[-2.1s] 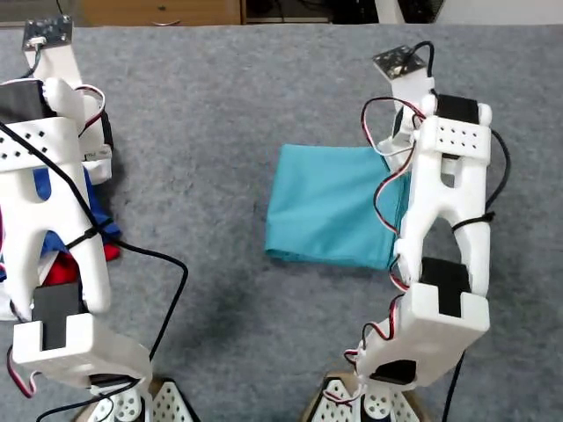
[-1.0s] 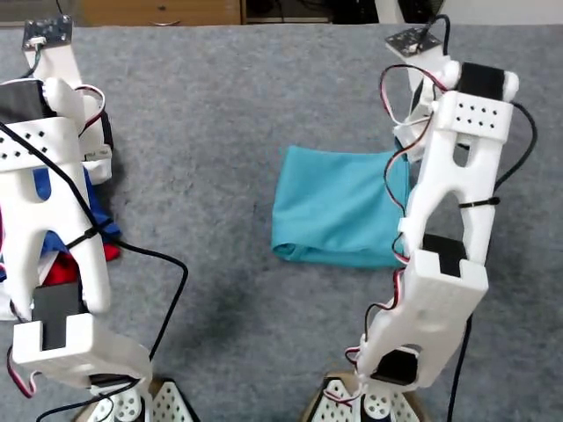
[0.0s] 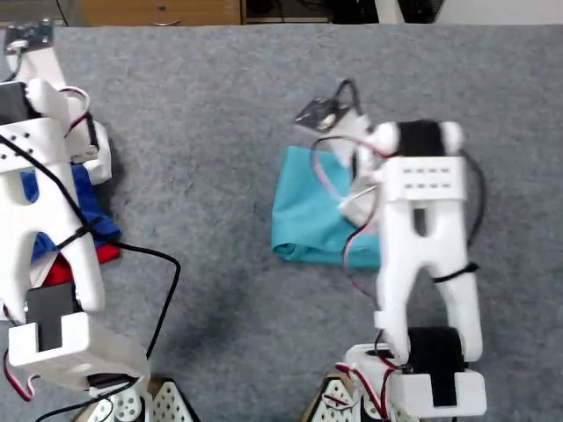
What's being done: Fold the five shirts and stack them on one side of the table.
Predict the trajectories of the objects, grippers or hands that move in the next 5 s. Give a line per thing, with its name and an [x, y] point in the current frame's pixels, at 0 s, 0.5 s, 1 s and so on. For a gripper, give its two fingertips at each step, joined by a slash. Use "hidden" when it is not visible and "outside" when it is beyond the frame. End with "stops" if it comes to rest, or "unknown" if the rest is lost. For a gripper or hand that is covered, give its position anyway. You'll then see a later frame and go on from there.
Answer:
left gripper: [69, 189]/[78, 186] [50, 196]/[60, 193] [50, 196]/[60, 193] [50, 196]/[60, 193] [50, 196]/[60, 193] [50, 196]/[60, 193] [50, 197]/[60, 193] [51, 199]/[61, 195] stops
right gripper: [351, 223]/[367, 229] [303, 248]/[319, 244] [322, 237]/[342, 238] [342, 227]/[365, 232] [356, 224]/[384, 231] [362, 232]/[396, 238] [367, 237]/[407, 242] [368, 225]/[412, 229] [369, 214]/[417, 216] [369, 210]/[418, 211] [370, 214]/[409, 214]

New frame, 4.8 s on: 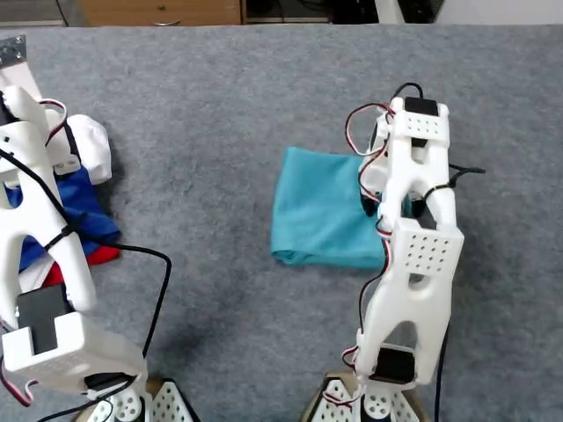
folded teal shirt: [341, 209] [340, 209] [373, 210] [405, 212] [439, 211] [473, 210] [508, 209] stops
right gripper: [369, 214]/[416, 215] [370, 214]/[398, 213] [408, 208]/[430, 211] [445, 202]/[462, 209] [482, 192]/[495, 201] [519, 180]/[528, 192] [556, 169]/[561, 183] [554, 184]/[561, 200] [540, 203]/[554, 220] [509, 226]/[535, 246] [488, 238]/[516, 258]

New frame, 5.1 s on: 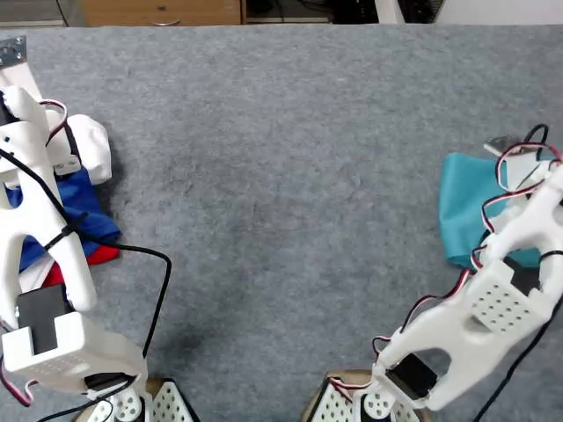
blue shirt with white logo: [46, 209] [46, 209] [46, 209] [46, 209] [45, 209] [43, 208] [29, 174] [120, 157] [241, 180] [248, 200] [251, 207]
left gripper: [53, 202]/[62, 199] [53, 202]/[62, 199] [32, 207]/[46, 197] [12, 212]/[29, 195] [6, 217]/[22, 200] [19, 223]/[30, 215] [7, 144]/[16, 138] [98, 113]/[109, 109] [187, 149]/[203, 143] [104, 153]/[128, 141] outside
right gripper: [485, 240]/[512, 260] [470, 241]/[497, 260] [477, 226]/[502, 243] [484, 210]/[507, 226] [475, 212]/[496, 225] [442, 238]/[462, 251] [443, 247]/[461, 259] [454, 252]/[472, 265] [440, 252]/[459, 264] [393, 245]/[413, 254] [344, 260]/[365, 262]

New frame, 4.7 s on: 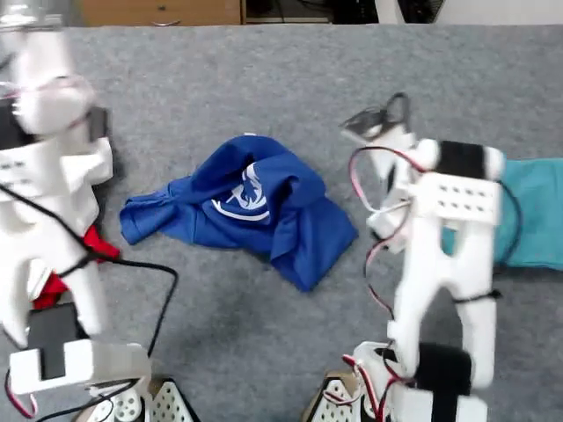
blue shirt with white logo: [251, 207] [251, 207] [251, 207] [248, 203] [254, 186] [271, 179] [290, 175] [310, 171] stops
right gripper: [375, 243]/[395, 251] [323, 271]/[345, 270] [296, 272]/[318, 267] [290, 246]/[303, 244] [307, 144]/[318, 144] [328, 116]/[342, 118] [349, 112]/[367, 116] [369, 108]/[392, 113] [222, 192]/[245, 184] [173, 233]/[198, 213] [163, 241]/[186, 217]

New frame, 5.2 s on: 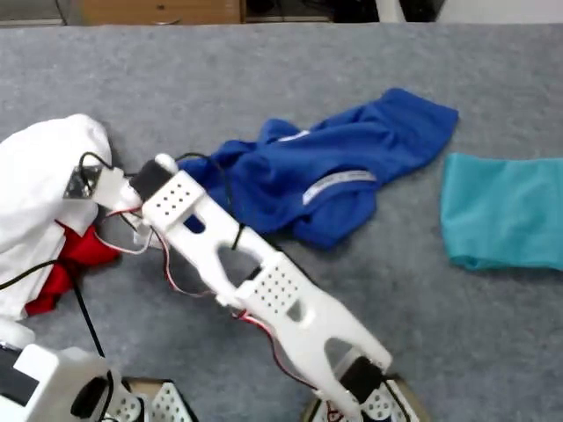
blue shirt with white logo: [310, 171] [313, 171] [318, 171] [287, 174] [256, 178] [283, 194] [324, 215] stops
left gripper: outside outside outside outside outside outside [80, 219]/[99, 208] [173, 263]/[193, 268] [241, 299]/[261, 315] [266, 298]/[286, 320] [258, 277]/[277, 293]
right gripper: [165, 244]/[186, 221] [181, 234]/[192, 222] [195, 235]/[204, 226] [204, 163]/[212, 146] [213, 92]/[219, 67] [296, 111]/[303, 99] [397, 154]/[406, 158] [407, 158]/[415, 162] [413, 161]/[422, 166] stops

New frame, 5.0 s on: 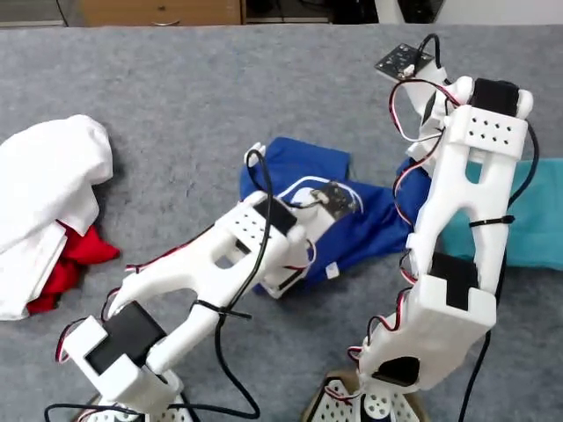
blue shirt with white logo: [327, 215] [327, 215] [325, 211] [312, 204] [312, 211] stops
left gripper: [258, 275]/[276, 291] [260, 282]/[269, 289] [256, 267]/[265, 273] [229, 221]/[239, 225] [227, 249]/[245, 258] [234, 251]/[248, 258] [240, 253]/[252, 258] [240, 251]/[253, 258] [239, 260]/[252, 270] [236, 268]/[249, 278] [235, 257]/[246, 264]

